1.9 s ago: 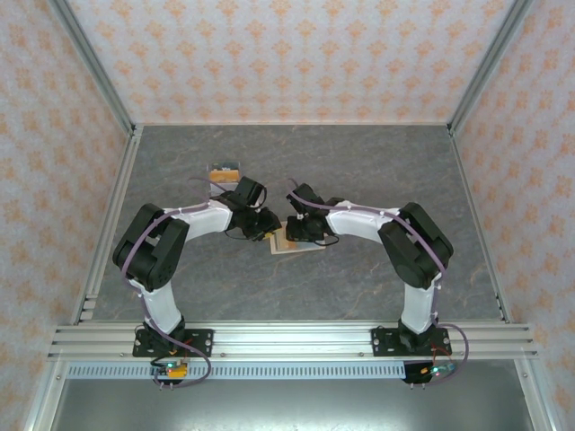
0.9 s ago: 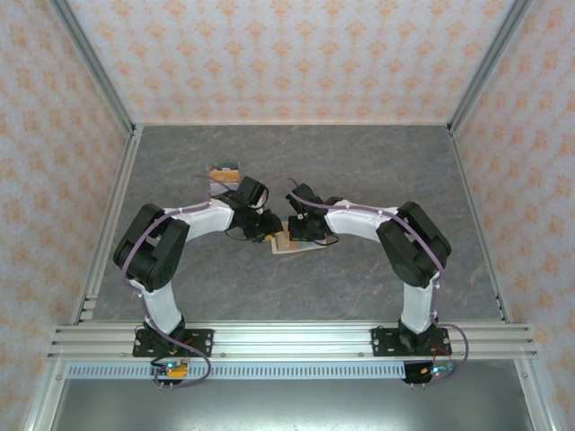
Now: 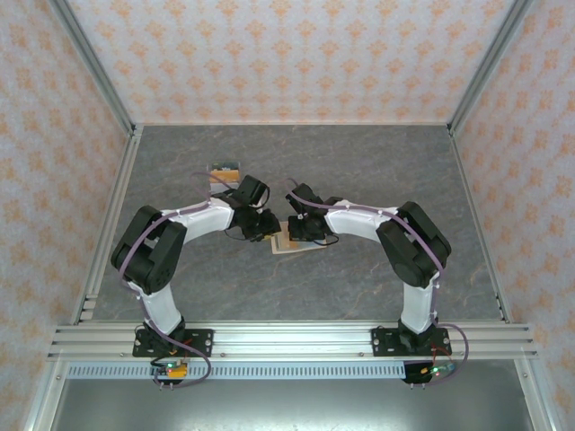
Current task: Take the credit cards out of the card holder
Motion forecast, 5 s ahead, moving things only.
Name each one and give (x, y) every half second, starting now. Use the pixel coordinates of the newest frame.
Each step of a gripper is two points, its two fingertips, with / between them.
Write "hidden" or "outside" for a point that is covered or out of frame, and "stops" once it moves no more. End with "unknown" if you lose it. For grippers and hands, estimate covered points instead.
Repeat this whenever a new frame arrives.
robot's left gripper: (273, 235)/(278, 232) (275, 237)/(281, 235) (275, 237)/(281, 234) (275, 237)/(281, 234) (276, 237)/(282, 234) (280, 235)/(286, 233) (285, 234)/(288, 233) (282, 235)/(290, 231) (296, 226)/(307, 220) (282, 233)/(288, 229) (286, 233)/(291, 230)
robot's right gripper: (297, 235)/(299, 235) (297, 235)/(299, 235) (296, 235)/(299, 235) (296, 235)/(299, 235) (296, 235)/(299, 235) (297, 235)/(299, 235) (297, 234)/(301, 235) (308, 222)/(316, 224) (318, 218)/(326, 220) (308, 228)/(312, 229) (306, 233)/(310, 234)

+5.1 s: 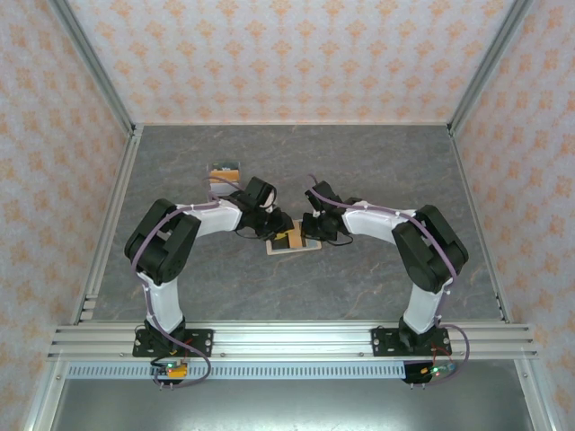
orange card: (296, 234) (298, 234) (285, 231) (256, 209) (222, 167) (224, 176) stops
robot's left gripper: (287, 233)/(292, 230) (290, 231)/(292, 230) (282, 229)/(283, 229) (249, 205)/(250, 205) (216, 162)/(216, 162) (224, 165)/(225, 165) (224, 172)/(224, 172) (224, 175)/(224, 175) (227, 173)/(227, 173) (223, 166)/(224, 171) (223, 156)/(228, 164)
robot's right gripper: (305, 233)/(309, 234) (305, 233)/(309, 234) (306, 233)/(309, 233) (303, 223)/(319, 225) (304, 211)/(333, 216) stops

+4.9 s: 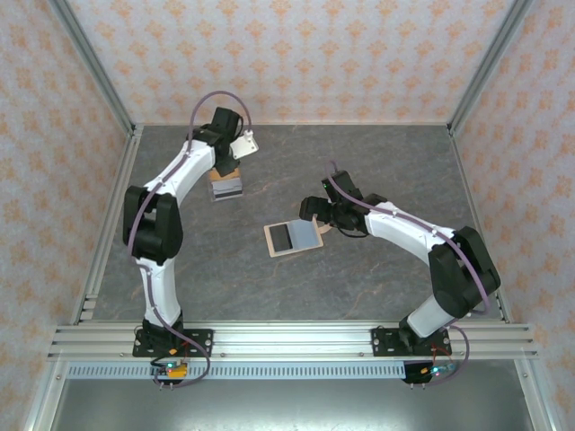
black card: (280, 238) (280, 238) (280, 238) (280, 238) (285, 237) (287, 238) (287, 238) (287, 237) (287, 237) (290, 236) (297, 233)
robot's left gripper: (224, 157)/(228, 164) (234, 175)/(246, 183) (224, 214)/(242, 215) (230, 220)/(248, 218) (260, 226)/(269, 223) (276, 236)/(278, 235) stops
robot's right gripper: (307, 211)/(335, 217) (296, 222)/(319, 223) (288, 236)/(297, 237) (284, 235)/(292, 236) (291, 235)/(299, 237) (295, 229)/(300, 231) (294, 235)/(299, 237) (294, 235)/(298, 237) (294, 234)/(296, 235) (299, 234)/(299, 234) (306, 231)/(306, 231)

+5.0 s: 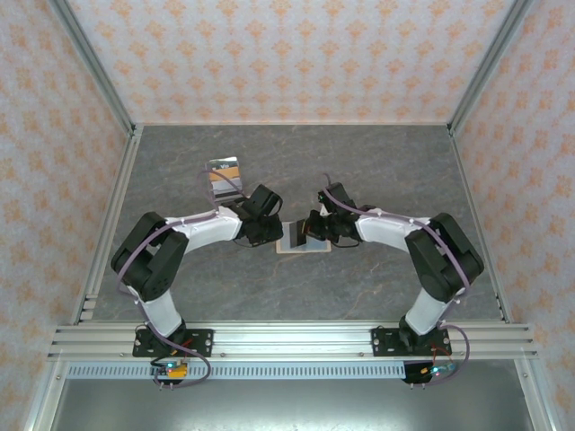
black card: (297, 233) (304, 229) (309, 219) (309, 196) (307, 191) (302, 191) (256, 182) (225, 154) (226, 148) (228, 156) (226, 162)
robot's left gripper: (275, 236)/(278, 235) (276, 233)/(285, 230) (275, 229)/(287, 222) (293, 213)/(302, 201) (299, 200)/(302, 195) (297, 199)/(297, 199) (251, 194)/(251, 194) (219, 167)/(219, 167) (220, 156)/(220, 156) (220, 160)/(220, 160) (216, 165)/(216, 165)
robot's right gripper: (306, 231)/(306, 231) (309, 225)/(309, 225) (317, 216)/(317, 216) (318, 195)/(318, 195) (315, 190)/(315, 190) (315, 193)/(319, 198) (327, 196)/(345, 211) (328, 198)/(349, 213) (327, 198)/(348, 213) stops

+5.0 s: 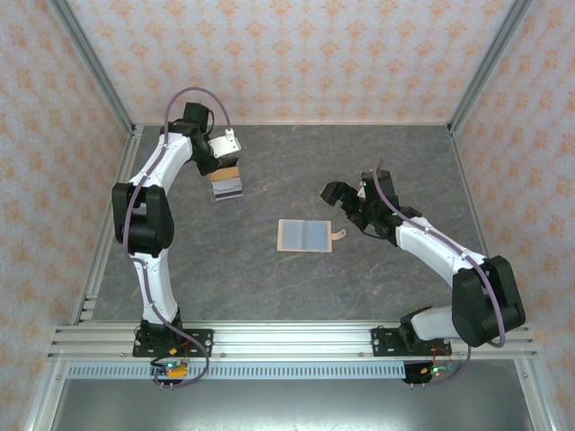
robot's left gripper: (216, 165)/(216, 165) (217, 158)/(217, 158) (215, 159)/(215, 160) (211, 152)/(213, 159) (210, 138)/(217, 144) (252, 179)/(262, 182) (272, 216)/(281, 215) (281, 233)/(285, 233) (286, 234)/(286, 234) (294, 236)/(294, 236) (251, 201)/(270, 201)
robot's right gripper: (325, 194)/(346, 210) (325, 194)/(346, 210) (323, 194)/(344, 211) (323, 194)/(344, 211) (310, 200)/(334, 211) (312, 221)/(330, 227) (315, 229)/(331, 234) (319, 231)/(329, 234) (318, 231)/(326, 233) (317, 231)/(325, 233) (325, 195)/(352, 202)

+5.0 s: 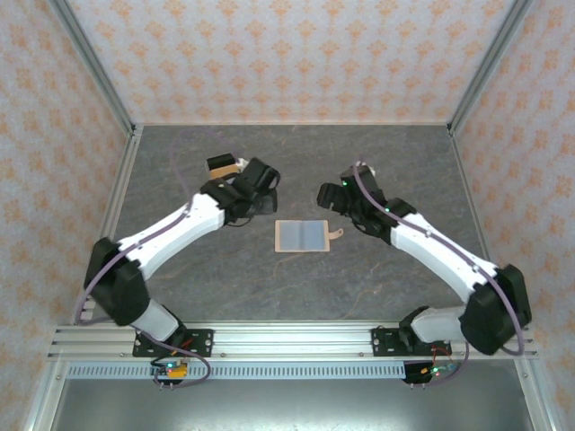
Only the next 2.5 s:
robot's left gripper: (250, 200)/(269, 200) (151, 212)/(185, 199) (144, 217)/(177, 205) (165, 205)/(198, 201) (174, 205)/(205, 203) (172, 204)/(203, 201)
robot's right gripper: (326, 194)/(354, 201) (397, 183)/(430, 199) (415, 203)/(444, 220) (398, 195)/(429, 206) stops

